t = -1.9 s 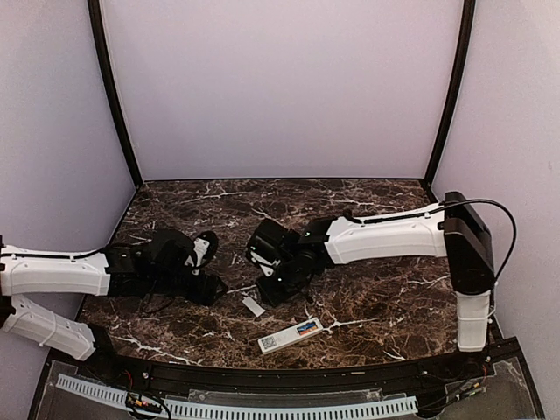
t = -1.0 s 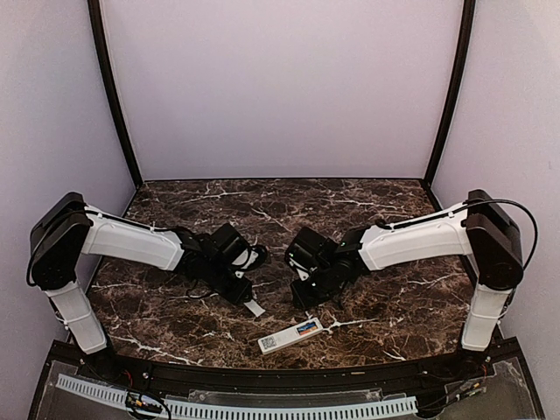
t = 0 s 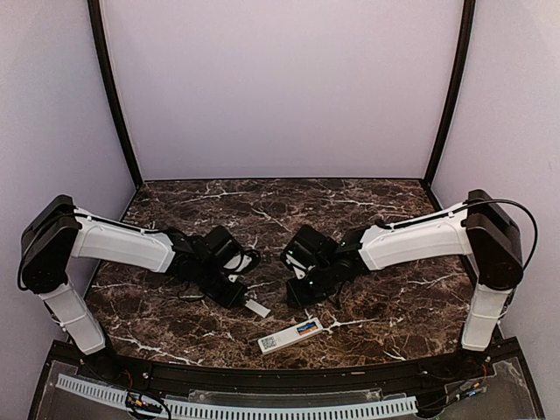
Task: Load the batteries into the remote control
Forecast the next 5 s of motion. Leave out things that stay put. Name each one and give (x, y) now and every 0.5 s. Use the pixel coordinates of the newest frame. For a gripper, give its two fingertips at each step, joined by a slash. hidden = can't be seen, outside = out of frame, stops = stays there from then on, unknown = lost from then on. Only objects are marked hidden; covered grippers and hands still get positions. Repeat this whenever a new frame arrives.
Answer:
white remote control: (291, 335) (291, 335) (291, 335) (291, 335) (291, 335) (291, 335) (291, 335) (291, 335) (291, 335) (293, 335) (302, 323)
white battery cover: (257, 308) (257, 308) (256, 308) (255, 308) (255, 307) (254, 315) (248, 339) stops
robot's left gripper: (242, 304)/(242, 304) (241, 301)/(246, 303) (247, 299)/(250, 301) (248, 300)/(249, 300) (249, 300)/(250, 300) (242, 308)/(242, 308) (214, 328)/(215, 328) (207, 333)/(208, 333) (198, 311)/(209, 316) (197, 309)/(211, 316) (213, 320)/(227, 330)
robot's right gripper: (288, 305)/(299, 301) (270, 308)/(281, 307) (268, 314)/(278, 315) (264, 314)/(274, 316) (261, 314)/(270, 317) (267, 309)/(278, 309) (253, 321)/(264, 316) (246, 329)/(259, 316) (263, 357)/(267, 321) (280, 347)/(280, 331) (296, 322)/(301, 308)

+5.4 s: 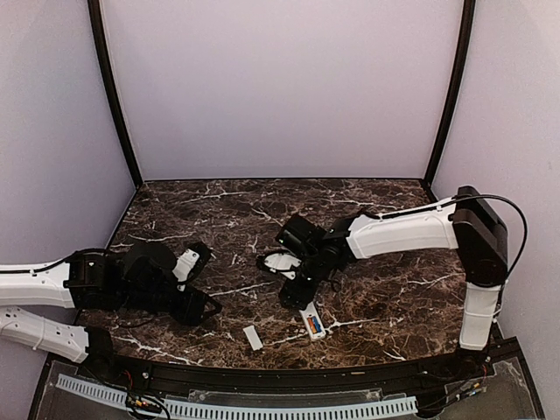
white battery cover: (253, 338) (253, 340) (253, 349) (253, 355) hidden (255, 355) (253, 357) (253, 356) (254, 355) (254, 356) (257, 364)
robot's left gripper: (205, 299)/(221, 308) (194, 297)/(212, 306) (196, 300)/(213, 309) (212, 316)/(227, 329) (255, 339)/(268, 362) (243, 352)/(253, 369) (247, 363)/(252, 372) (249, 369)/(254, 378) (236, 335)/(246, 345) (244, 343)/(250, 350) (255, 351)/(258, 354)
robot's right gripper: (284, 307)/(294, 284) (239, 331)/(244, 314) (254, 343)/(256, 336) (272, 360)/(275, 355) (292, 332)/(301, 327) (289, 324)/(299, 320) (291, 333)/(300, 330) (284, 350)/(293, 347) (275, 346)/(284, 342) (286, 344)/(295, 341) (293, 347)/(302, 344)

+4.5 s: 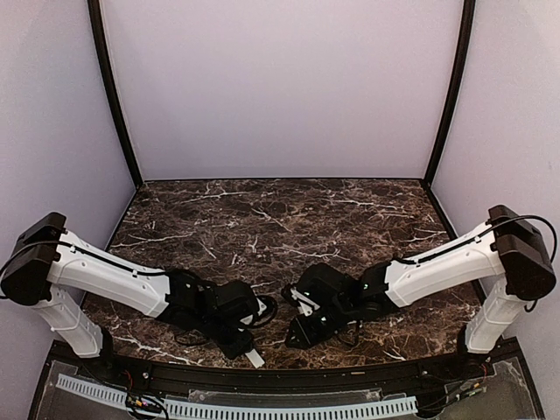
white battery cover: (254, 356) (257, 365) (261, 372) (253, 370) hidden hidden hidden hidden hidden hidden (248, 370)
robot's left gripper: (245, 343)/(251, 350) (255, 351)/(257, 354) (254, 361)/(255, 363) (246, 363)/(247, 363) (233, 364)/(235, 366) (213, 355)/(220, 361) (187, 318)/(199, 323) (183, 313)/(198, 319) (184, 311)/(199, 318) (186, 311)/(200, 318) (190, 316)/(204, 323)
robot's right gripper: (287, 344)/(296, 341) (293, 347)/(302, 344) (287, 356)/(296, 352) (282, 370)/(293, 362) (255, 384)/(269, 365) (237, 380)/(249, 362) (239, 389)/(251, 367) (240, 379)/(252, 358) (240, 379)/(253, 353) (240, 376)/(245, 365) (243, 378)/(248, 363)

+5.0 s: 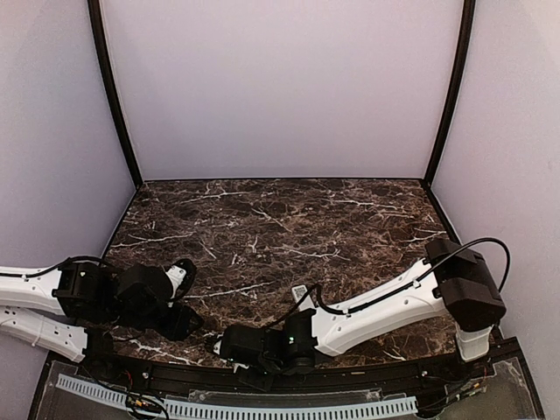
white battery cover: (248, 370) (248, 371) (248, 371) (248, 371) (256, 372) (271, 369) (277, 363) (278, 360) (284, 311) (297, 281) (303, 264)
robot's left gripper: (189, 315)/(203, 323) (227, 335)/(234, 350) (231, 362)/(225, 375) (229, 366)/(224, 373) (235, 368)/(232, 372) (254, 371)/(253, 373) (264, 372)/(263, 373) (265, 372)/(264, 372) (257, 333)/(256, 356) (265, 273)/(274, 300) (293, 259)/(301, 281)
robot's right gripper: (242, 377)/(248, 363) (260, 345)/(273, 333) (277, 366)/(291, 361) (269, 372)/(281, 371) (263, 371)/(275, 370) (271, 364)/(282, 364) (273, 365)/(280, 366) (277, 362)/(278, 362) (280, 315)/(280, 315) (305, 280)/(305, 280) (306, 264)/(307, 264)

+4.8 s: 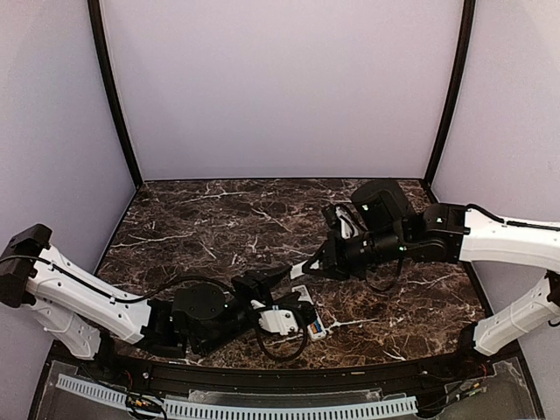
white battery cover: (302, 269) (305, 255) (307, 247) (308, 247) (301, 235) (284, 183) (281, 174) (284, 183) (286, 193) (291, 195) (332, 218)
robot's left gripper: (289, 264)/(298, 289) (297, 256)/(301, 273) (300, 246)/(303, 257) (297, 244)/(297, 245) (294, 238)/(295, 239) (267, 164)/(268, 164) (295, 196)/(296, 197) (294, 198)/(295, 198) (293, 205)/(293, 206) (283, 201)/(297, 213) (296, 228)/(306, 257)
robot's right gripper: (304, 269)/(304, 269) (311, 249)/(311, 249) (306, 249)/(307, 249) (305, 251)/(305, 251) (298, 234)/(315, 241) (321, 184)/(337, 187) (297, 171)/(316, 175) (275, 178)/(293, 181) (274, 188)/(281, 189) (278, 186)/(286, 188) (319, 203)/(326, 205)

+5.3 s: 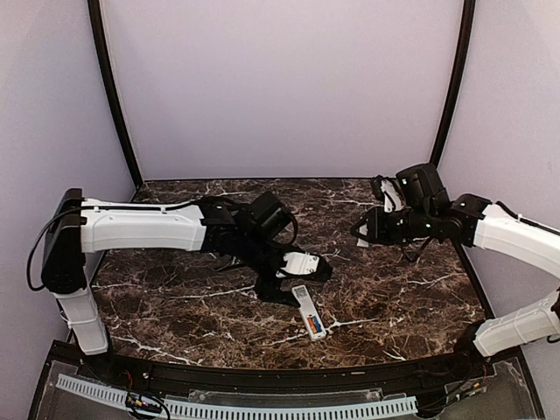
white remote control: (309, 312) (309, 312) (309, 312) (308, 314) (299, 318) (285, 323) (280, 325) stops
white battery cover: (363, 235) (370, 250) (366, 254) (363, 254) (362, 256) (355, 254) (341, 238) (334, 204) (326, 203) (321, 203) (319, 201)
robot's left gripper: (306, 277)/(298, 305) (316, 296)/(297, 319) (315, 304)/(298, 323) (312, 309)/(303, 321) (301, 312)/(293, 325) (276, 317)/(268, 334) (290, 281)/(290, 307) (304, 220)/(316, 230) (317, 215)/(323, 218) (321, 218)/(322, 219) (318, 214)/(324, 218)
robot's right gripper: (352, 231)/(358, 232) (358, 246)/(364, 247) (353, 250)/(358, 251) (351, 251)/(356, 252) (350, 253)/(355, 254) (343, 261)/(348, 261) (325, 234)/(330, 234) (319, 200)/(325, 200) (311, 200)/(318, 200) (306, 200)/(313, 200) (303, 199)/(310, 199)

